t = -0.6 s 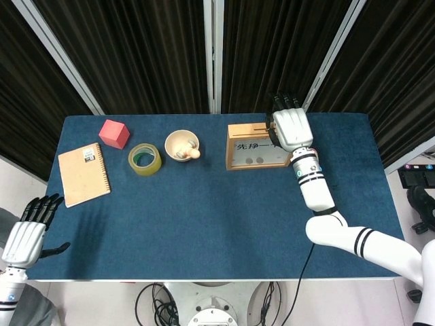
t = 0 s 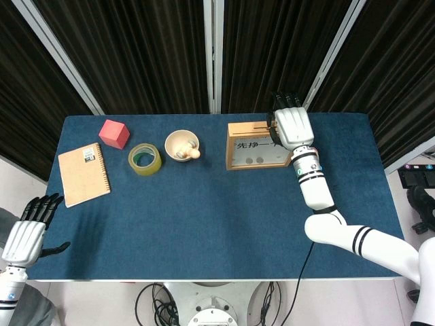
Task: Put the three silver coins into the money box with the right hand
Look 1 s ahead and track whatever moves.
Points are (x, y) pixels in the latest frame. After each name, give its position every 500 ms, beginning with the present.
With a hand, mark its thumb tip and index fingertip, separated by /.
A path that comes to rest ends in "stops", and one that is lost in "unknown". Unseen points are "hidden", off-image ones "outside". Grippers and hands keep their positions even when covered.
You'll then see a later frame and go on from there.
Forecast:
silver coin: (268, 128) (268, 128) (260, 160)
right robot hand: (271, 128)/(269, 125) (271, 129)/(269, 126) (271, 129)/(270, 110)

